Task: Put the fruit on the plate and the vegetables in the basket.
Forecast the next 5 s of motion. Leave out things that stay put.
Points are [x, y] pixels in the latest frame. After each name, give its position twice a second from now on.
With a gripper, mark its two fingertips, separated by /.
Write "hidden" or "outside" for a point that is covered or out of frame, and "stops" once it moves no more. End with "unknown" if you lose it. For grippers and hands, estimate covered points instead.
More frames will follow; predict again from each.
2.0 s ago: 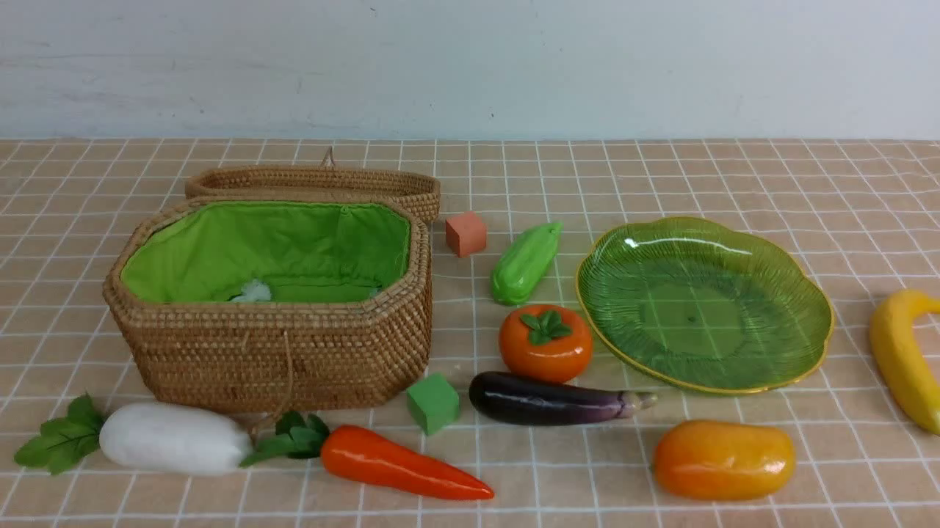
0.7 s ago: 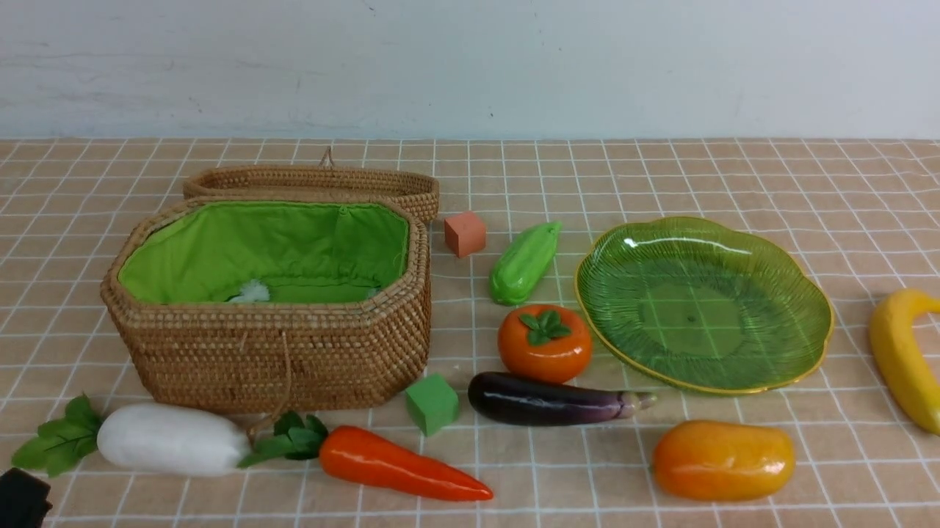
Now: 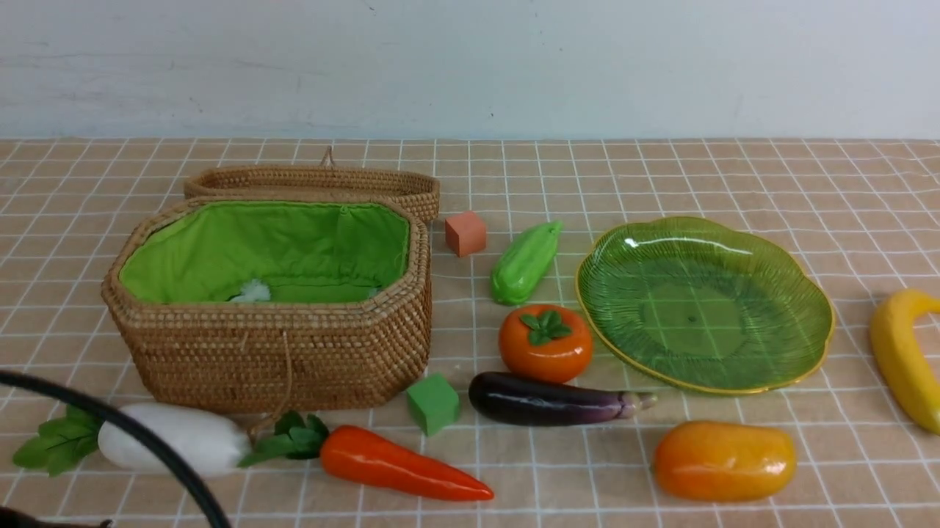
white radish with green leaves: [150, 439] [150, 439] [150, 439] [150, 439] [139, 450] [102, 498] [115, 356] [254, 245] [285, 289] hidden hidden
orange carrot with green leaves: [373, 459] [373, 459] [373, 459] [373, 459] [373, 459] [373, 459] [373, 459] [373, 459] [373, 459] [370, 445] [353, 376]
robot's left gripper: outside outside [153, 440]/[157, 458] [191, 396]/[186, 468] [211, 416]/[194, 484] [180, 462]/[160, 525] [201, 309]/[189, 384] [303, 184]/[318, 241] [296, 179]/[330, 254] [485, 466]/[482, 516] [464, 479]/[451, 524]

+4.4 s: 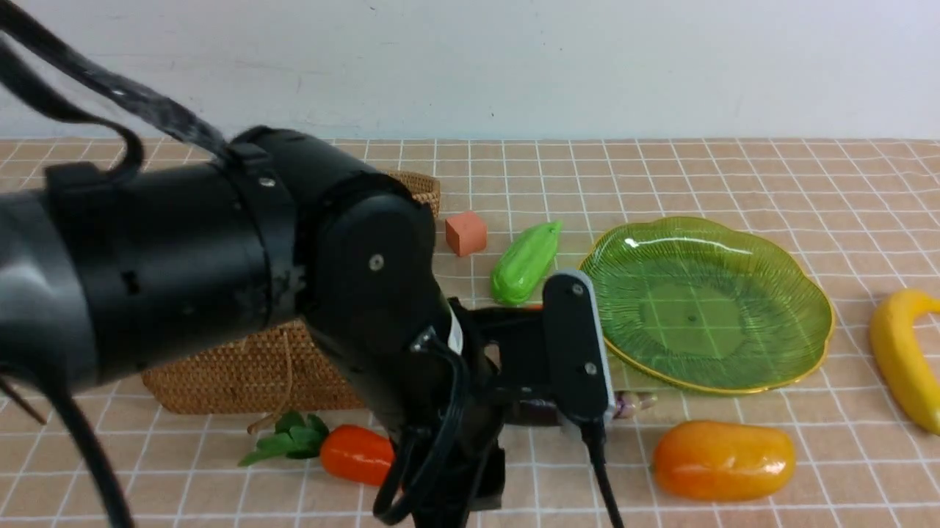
orange carrot with green leaves: [373, 459] [356, 390] [339, 320] [329, 279] hidden hidden hidden hidden hidden hidden hidden
purple eggplant: [555, 400] [555, 400] [555, 400] [555, 400] [555, 400] [555, 400] [555, 400] [529, 369] [395, 211] [325, 239] [291, 292]
robot's left gripper: [479, 448]/[481, 491] [467, 473]/[454, 524] [451, 471]/[447, 499] [393, 193]/[392, 222] [346, 191]/[367, 266] [539, 394]/[541, 400] [524, 375]/[536, 436] [515, 388]/[522, 434] [387, 194]/[406, 246] [261, 220]/[275, 272] [361, 201]/[380, 230]

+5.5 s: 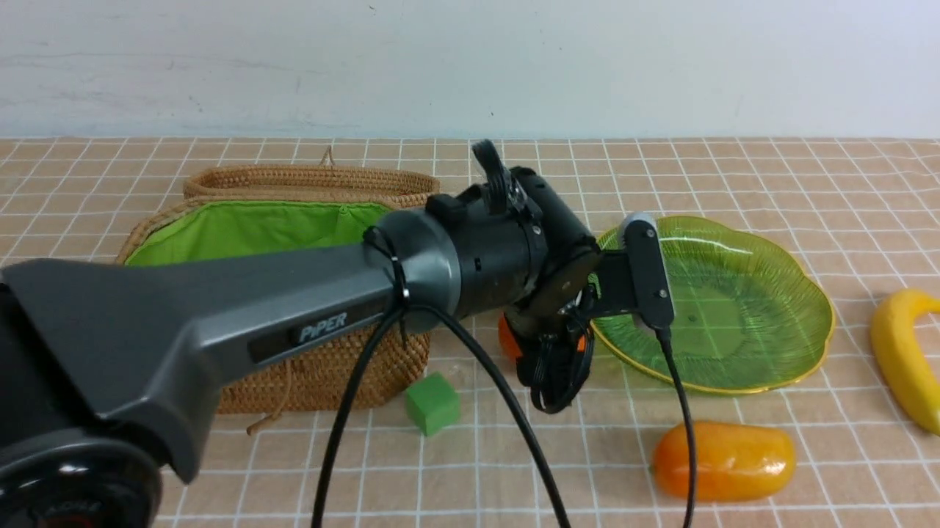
orange persimmon: [545, 333] [540, 324] [517, 311] [626, 315] [717, 325] [710, 328] [699, 321] stops
green gourd: hidden [526, 263] hidden hidden [526, 263] [526, 263] [526, 263] [526, 263] [526, 263] [517, 246] [424, 219]
robot's left gripper: [551, 304]/[561, 368] [555, 313]/[563, 363] [530, 296]/[544, 346] [706, 240]/[740, 285] [690, 262]/[739, 322] [577, 258]/[587, 262] [511, 233]/[561, 265] [507, 249]/[551, 277] [507, 271]/[547, 296] [497, 273]/[535, 297] [432, 174]/[466, 221]

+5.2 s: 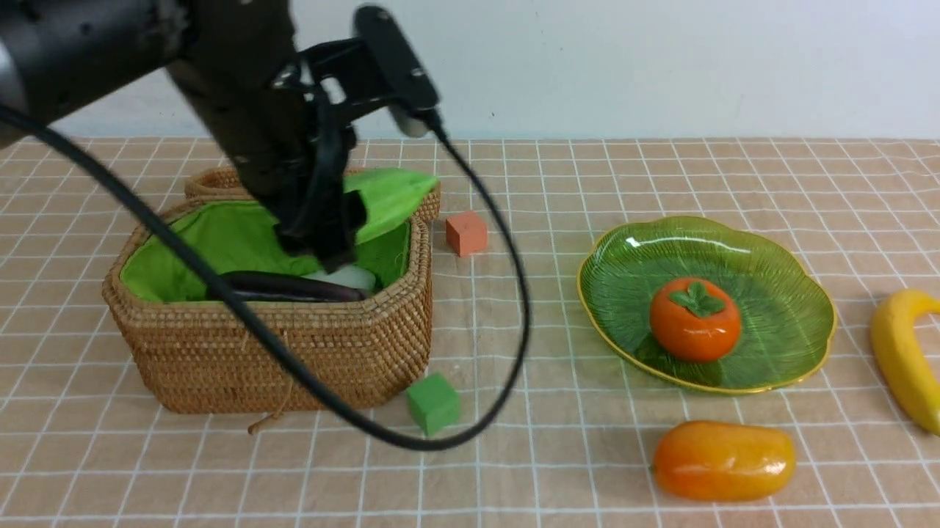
green gourd: [366, 207] [270, 234] [256, 262] stops
orange-yellow mango: [724, 461] [724, 461] [724, 461] [724, 461] [721, 466] [718, 471] [701, 438] [738, 346] [744, 282] [724, 268] [723, 266]
robot's left gripper: [309, 197]/[336, 248] [236, 213]/[259, 263] [269, 174]/[309, 197] [290, 442]/[290, 442] [184, 485]/[184, 485] [183, 483]/[183, 483] [183, 482]/[183, 482] [197, 444]/[197, 444] [198, 438]/[199, 439] stops
robot's right gripper: outside outside outside [840, 397]/[863, 377] [737, 492]/[740, 423] [715, 510]/[710, 447] [685, 510]/[702, 454] [729, 270]/[790, 268] [741, 263]/[811, 266] [899, 290]/outside [881, 368]/[930, 374]

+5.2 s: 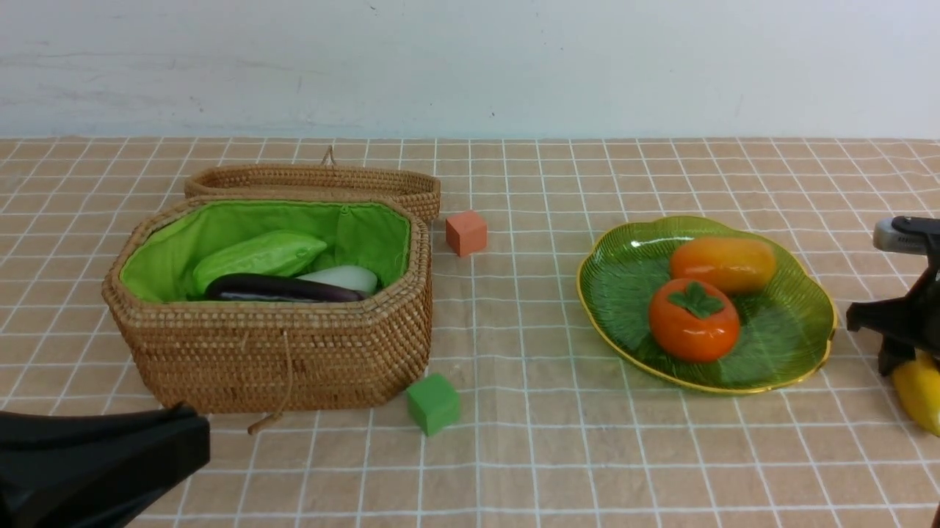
yellow banana: [919, 367] [872, 346] [824, 325] [777, 304] stops
robot's left gripper: [199, 432]/[201, 434] [197, 431]/[201, 435] [192, 436]/[197, 441] [162, 472]/[162, 472] outside outside outside outside outside [29, 516]/[29, 516] outside
robot's right gripper: [886, 369]/[925, 373] [766, 270]/[802, 278] [745, 287]/[795, 312] [929, 310]/outside outside outside outside outside stops

